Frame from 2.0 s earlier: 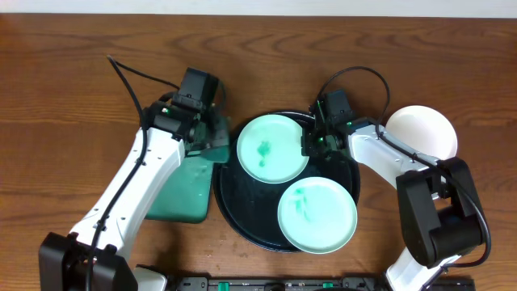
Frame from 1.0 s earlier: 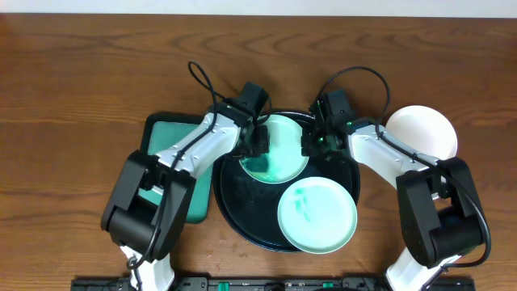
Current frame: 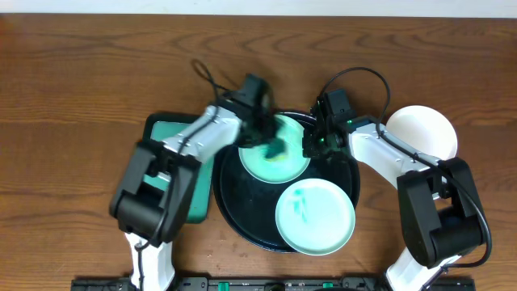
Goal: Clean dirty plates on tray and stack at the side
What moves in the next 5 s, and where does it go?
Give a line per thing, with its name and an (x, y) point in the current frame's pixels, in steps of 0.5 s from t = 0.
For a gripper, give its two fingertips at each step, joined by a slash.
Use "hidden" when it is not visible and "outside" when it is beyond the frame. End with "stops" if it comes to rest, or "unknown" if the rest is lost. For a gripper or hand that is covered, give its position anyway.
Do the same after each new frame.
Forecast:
green and yellow sponge: (275, 143) (272, 158) (270, 172) (278, 163) (267, 158) (226, 158) (196, 164) (179, 169) stops
mint green plate: (274, 150) (274, 155) (274, 160) (274, 160) (275, 159) (275, 159) (275, 158) (275, 158) (276, 154) (280, 143) (289, 141)
mint green plate: (315, 217) (326, 211) (337, 206) stops
robot's left gripper: (270, 139)/(271, 138) (238, 150)/(240, 150) (276, 167)/(277, 167) (293, 160)/(294, 160) (255, 144)/(256, 144) (224, 144)/(226, 144) (176, 151)/(177, 151) (161, 162)/(182, 155) (149, 150)/(184, 139) (147, 154)/(184, 143) (151, 155)/(187, 144)
robot's right gripper: (309, 149)/(309, 149) (305, 151)/(305, 151) (306, 152)/(306, 152) (307, 153)/(307, 153) (307, 153)/(307, 153) (307, 153)/(307, 153) (307, 153)/(307, 153) (307, 153)/(307, 153) (305, 151)/(305, 151) (317, 143)/(317, 143) (309, 135)/(309, 135)

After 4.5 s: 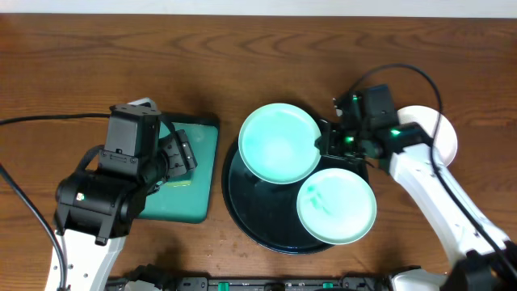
mint green plate: (280, 143) (289, 141) (298, 139) (307, 137) (313, 131) (317, 127) (309, 136) (299, 124) (406, 112) (442, 132) (431, 143)
robot's right gripper: (317, 143)/(317, 143) (309, 135)/(309, 135) (333, 115)/(333, 115) (338, 124)/(338, 124) (327, 115)/(327, 115) (320, 112)/(320, 112) (316, 114)/(316, 114) (333, 116)/(333, 116) (432, 138)/(432, 138) (464, 162)/(464, 162) (439, 158)/(446, 175)

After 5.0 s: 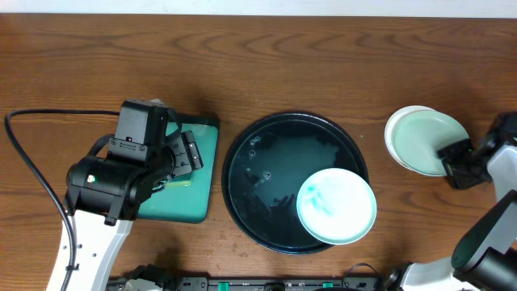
mint green plate: (431, 143) (425, 137) (419, 132) (414, 126) stops
mint green plate: (336, 206) (336, 206) (336, 206) (336, 206) (336, 206) (337, 186) (322, 169) (296, 169) (292, 169) stops
robot's left gripper: (155, 158)/(191, 147) (154, 160)/(191, 150) (153, 158)/(193, 147) (153, 158)/(193, 147) (153, 158)/(193, 147) (153, 158)/(193, 147) (153, 158)/(193, 147) (155, 159)/(190, 150) (161, 154)/(185, 148) (171, 151)/(189, 146) (175, 164)/(184, 162)
robot's right gripper: (439, 158)/(446, 175) (413, 145)/(428, 165) (390, 123)/(416, 139) (368, 183)/(400, 204) (364, 205)/(382, 218) (367, 206)/(367, 206) (356, 184)/(356, 184) (325, 183)/(325, 183) (321, 183)/(321, 183) stops

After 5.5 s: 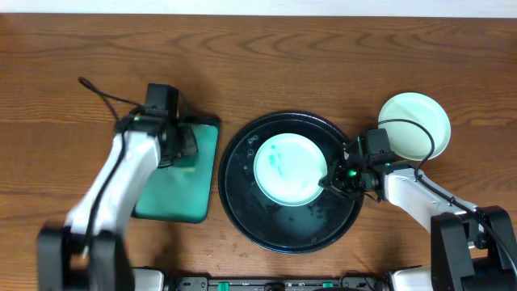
green and yellow sponge: (184, 154) (200, 127) (216, 152) (247, 165) (269, 178) (269, 186) (292, 180) (274, 169) (259, 168) (280, 180) (285, 173)
mint green plate: (291, 170) (290, 172) (287, 185) (281, 195) (281, 197) (283, 182) (282, 179) (281, 179) (278, 178) (279, 180) (281, 181)
round black tray: (292, 182) (292, 182) (293, 177) (296, 176) (297, 174) (299, 171) stops
robot's left gripper: (179, 148)/(181, 148) (191, 131)/(193, 131) (210, 145)/(211, 145) (242, 155)/(243, 155) (272, 170)/(274, 170) (267, 183)/(268, 183) (292, 178)/(293, 179) (278, 175)/(279, 175) (243, 161)/(244, 161) (282, 196)/(284, 196) (283, 169)/(285, 169)
robot's right gripper: (321, 185)/(321, 185) (321, 185)/(321, 185) (318, 198)/(318, 198) (314, 208)/(314, 208) (317, 203)/(317, 203) (319, 183)/(319, 183) (316, 188)/(316, 188) (315, 192)/(315, 192) (313, 190)/(313, 190) (316, 193)/(316, 193) (318, 197)/(318, 197)

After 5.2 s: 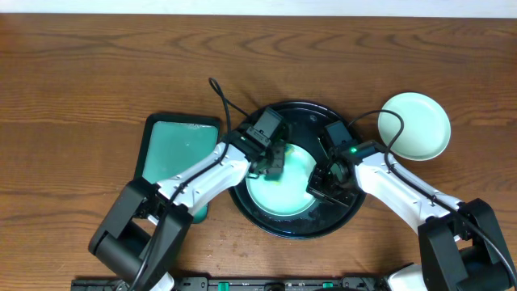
green and yellow sponge: (279, 164) (258, 171) (284, 186) (292, 181) (269, 167) (237, 154) (204, 146) (175, 157) (177, 165) stops
mint green plate: (282, 179) (281, 180) (282, 184) (284, 180) (285, 178) (285, 178) (285, 178) (285, 178) (283, 177) (274, 170) (268, 165)
robot's left gripper: (269, 160)/(270, 160) (247, 169)/(248, 169) (281, 192)/(282, 192) (286, 178)/(288, 178) (267, 164)/(268, 163) (252, 154)/(253, 154) (190, 132)/(192, 131) (169, 152)/(171, 152) (158, 160)/(182, 152) (165, 143)/(201, 136) (158, 155)/(196, 147)
robot's right gripper: (317, 198)/(317, 198) (316, 197)/(316, 197) (317, 198)/(317, 198) (318, 199)/(318, 199) (318, 199)/(318, 199) (318, 198)/(318, 198) (318, 197)/(318, 197) (318, 196)/(318, 196) (318, 194)/(318, 194) (303, 171)/(318, 178) (297, 158)/(308, 164)

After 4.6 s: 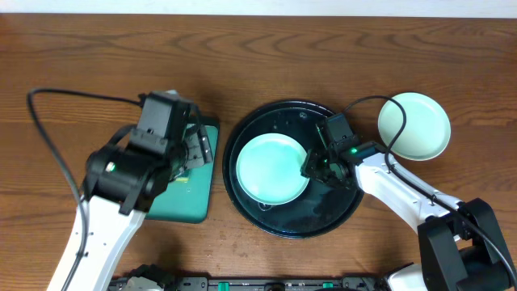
mint green plate: (273, 169) (268, 164) (264, 157) (264, 152) (279, 129) (305, 122) (325, 118) (329, 120) (333, 122) (312, 132) (286, 143)
robot's left gripper: (163, 147)/(200, 139) (158, 155)/(196, 147) (158, 155)/(196, 147) (158, 155)/(196, 147) (158, 155)/(195, 147) (163, 156)/(200, 148) stops
robot's right gripper: (302, 170)/(317, 176) (299, 159)/(306, 162) (301, 172)/(301, 172) (297, 163)/(297, 163) (319, 131)/(319, 131) (358, 127)/(358, 127) (351, 110)/(351, 110) (340, 111)/(340, 111) (341, 111)/(341, 111) (341, 111)/(341, 111) (315, 131)/(315, 131)

